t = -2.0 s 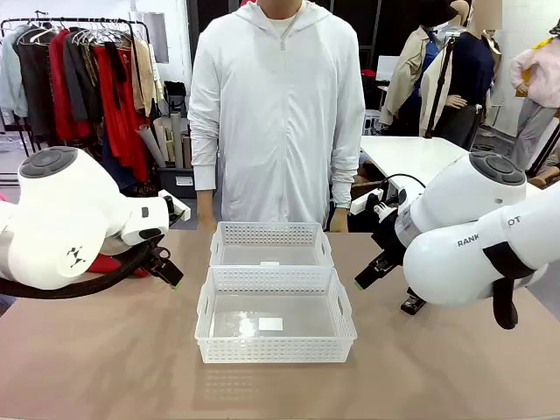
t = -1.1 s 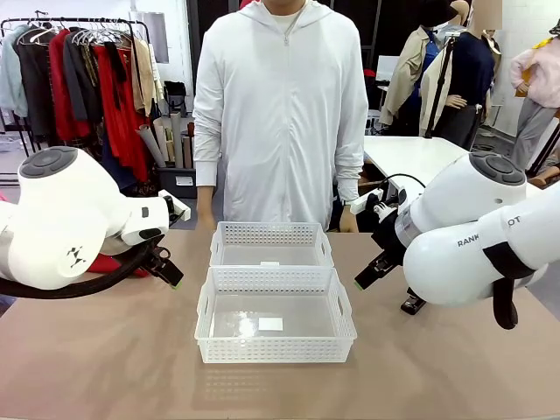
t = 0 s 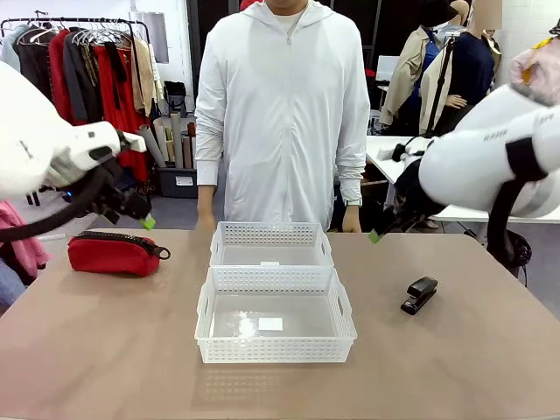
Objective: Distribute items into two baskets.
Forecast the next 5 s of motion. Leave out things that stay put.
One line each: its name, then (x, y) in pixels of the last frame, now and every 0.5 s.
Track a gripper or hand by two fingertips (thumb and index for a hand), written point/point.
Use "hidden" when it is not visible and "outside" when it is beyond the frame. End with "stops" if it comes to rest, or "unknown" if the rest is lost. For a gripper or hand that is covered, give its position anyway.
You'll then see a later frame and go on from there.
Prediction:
hand on the left: (215, 234)/(208, 243) (215, 234)/(208, 243) (224, 227)/(217, 235) (234, 221)/(227, 227) (223, 187)/(214, 192) (178, 181)/(164, 183) (163, 219)/(128, 224) (157, 222)/(123, 230) (157, 222)/(123, 230) (160, 219)/(126, 227) (164, 216)/(130, 222)
hand on the right: (344, 235)/(349, 246) (339, 235)/(345, 246) (338, 235)/(344, 245) (337, 235)/(342, 245) (339, 234)/(344, 245) (345, 235)/(350, 246) (348, 235)/(353, 246) (324, 235)/(329, 246) (324, 237)/(330, 247) (330, 237)/(335, 248) (337, 237)/(342, 248)
robot's left gripper: (150, 224)/(118, 219) (106, 185)/(73, 188) (63, 173)/(34, 177) (25, 189)/(2, 191) outside outside outside outside outside outside (12, 201)/(3, 197)
robot's right gripper: (402, 229)/(374, 237) (437, 195)/(408, 193) (472, 183)/(444, 175) (508, 181)/(485, 168) (530, 198)/(513, 186) (546, 199)/(530, 187) (545, 193)/(533, 185) stops

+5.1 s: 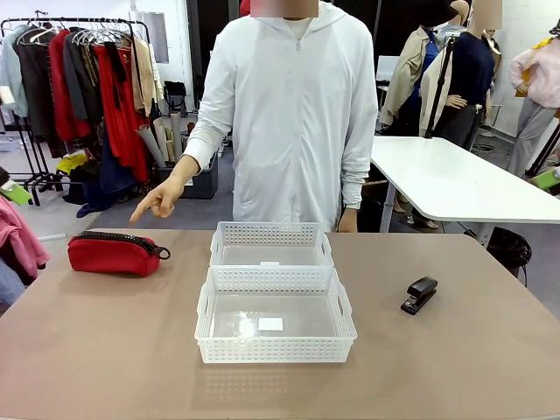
hand on the left: (165, 215)/(131, 221) (167, 217)/(134, 222) (167, 219)/(134, 224) (167, 220)/(135, 227) (169, 220)/(137, 227) (171, 220)/(140, 226) (174, 219)/(147, 225) (200, 224)/(184, 232) (222, 232)/(215, 241) stops
hand on the right: (339, 237)/(344, 248) (339, 237)/(344, 248) (337, 237)/(342, 248) (336, 238)/(341, 249) (337, 238)/(342, 248) (336, 237)/(341, 248) (333, 237)/(339, 248) (329, 237)/(335, 247) stops
robot's left gripper: (21, 201)/(11, 197) (46, 200)/(38, 193) (74, 204)/(75, 192) (89, 220)/(99, 204) (95, 219)/(107, 202) (100, 229)/(114, 214) (100, 240)/(115, 226) (102, 253)/(116, 237) (102, 266)/(118, 251) (106, 266)/(117, 254) (111, 263)/(115, 259)

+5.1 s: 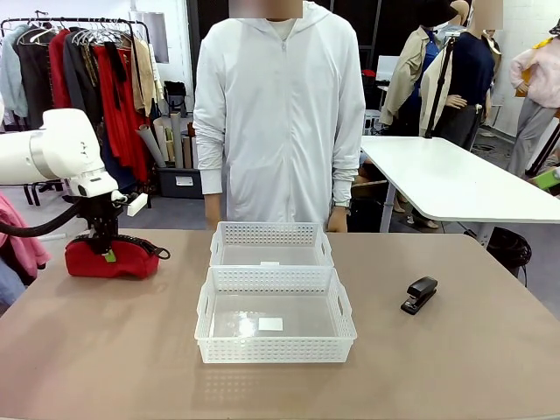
red zippered pouch: (112, 257) (111, 257) (110, 256) (102, 237) (90, 206) (81, 192) (77, 191) (77, 190) (77, 190) (78, 193) (80, 196)
hand on the left: (220, 234)/(214, 243) (223, 234)/(217, 243) (227, 234)/(220, 243) (229, 233)/(222, 243) (230, 232)/(223, 242) (233, 231)/(226, 240) (249, 221)/(244, 229) (266, 211)/(261, 221) (279, 207)/(271, 221) stops
robot's left gripper: (112, 263)/(114, 260) (112, 262)/(113, 260) (112, 261)/(113, 260) (104, 244)/(105, 243) (99, 209)/(100, 207) (79, 190)/(80, 189) stops

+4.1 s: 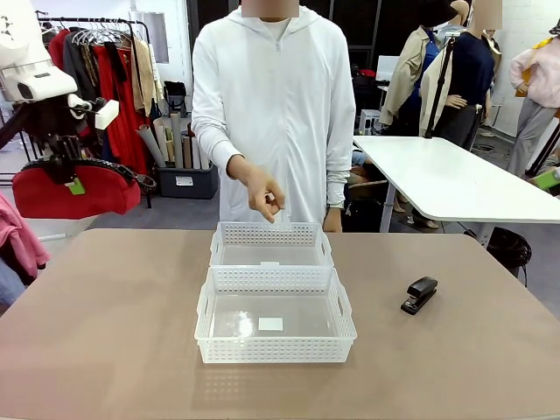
red zippered pouch: (77, 190) (79, 193) (81, 197) (82, 200) (87, 225) (100, 246) (118, 256) (139, 266) (132, 270) (117, 272) (92, 268)
hand on the left: (282, 206)/(273, 221) (281, 206)/(273, 221) (281, 207)/(274, 221) (281, 207)/(274, 221) (281, 211)/(272, 226) (282, 213)/(274, 227) (283, 214)/(274, 228) (283, 214)/(275, 228) (276, 173)/(258, 162) (267, 122)/(236, 80) (258, 92)/(220, 34)
robot's left gripper: (80, 193)/(81, 192) (80, 193)/(81, 192) (80, 193)/(81, 192) (86, 203)/(87, 201) (90, 226)/(92, 225) (107, 250)/(108, 248) (121, 257)/(122, 255) (143, 269)/(144, 266) (171, 277)/(172, 275) (186, 278)/(187, 276) (63, 272)/(66, 270)

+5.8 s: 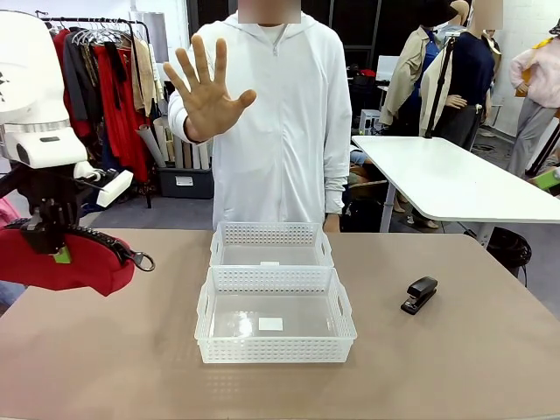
red zippered pouch: (64, 258) (64, 258) (64, 258) (64, 258) (64, 258) (71, 254) (107, 237) (151, 229) (182, 220) (207, 219) (227, 221)
hand on the left: (255, 93)/(220, 39) (259, 100)/(227, 48) (274, 152)/(257, 151) (277, 174)/(265, 190) (277, 186)/(265, 207) (277, 195)/(265, 220) (277, 196)/(264, 220) (282, 196)/(267, 220) (288, 195)/(273, 220) stops
hand on the right: (323, 241)/(328, 252) (332, 243)/(338, 253) (332, 242)/(337, 252) (329, 240)/(334, 251) (325, 239)/(330, 250) (322, 239)/(327, 249) (323, 242)/(328, 253) (329, 242)/(335, 253) (338, 242)/(343, 253) stops
robot's left gripper: (66, 262)/(68, 260) (65, 263)/(67, 260) (65, 263)/(67, 260) (65, 263)/(67, 260) (65, 263)/(67, 260) (69, 261)/(71, 259) (111, 240)/(113, 238) (154, 232)/(155, 230) (186, 221)/(186, 219) (212, 218)/(212, 216) (234, 219)/(234, 217)

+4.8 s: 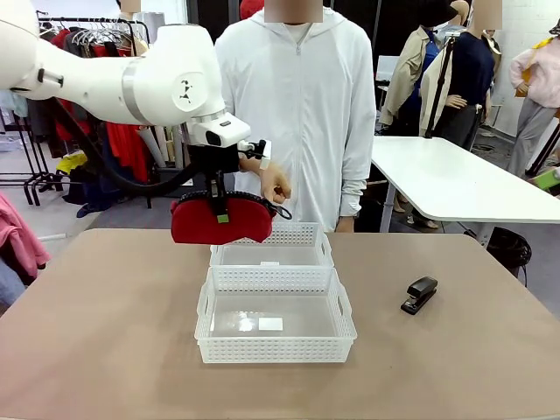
red zippered pouch: (221, 219) (234, 223) (248, 228) (259, 234) (266, 242) (268, 250) stops
hand on the left: (288, 196)/(273, 220) (286, 199)/(270, 219) (283, 201)/(267, 217) (268, 209)/(254, 221) (233, 229)/(226, 239) stops
robot's left gripper: (226, 219)/(226, 218) (245, 217)/(245, 215) (257, 222)/(257, 220) (261, 233)/(261, 232) (268, 240)/(267, 238) (269, 247)/(269, 246) (270, 251)/(270, 250) (270, 252)/(270, 250) (268, 250)/(267, 242) (267, 241)/(267, 221) (266, 241)/(265, 218)

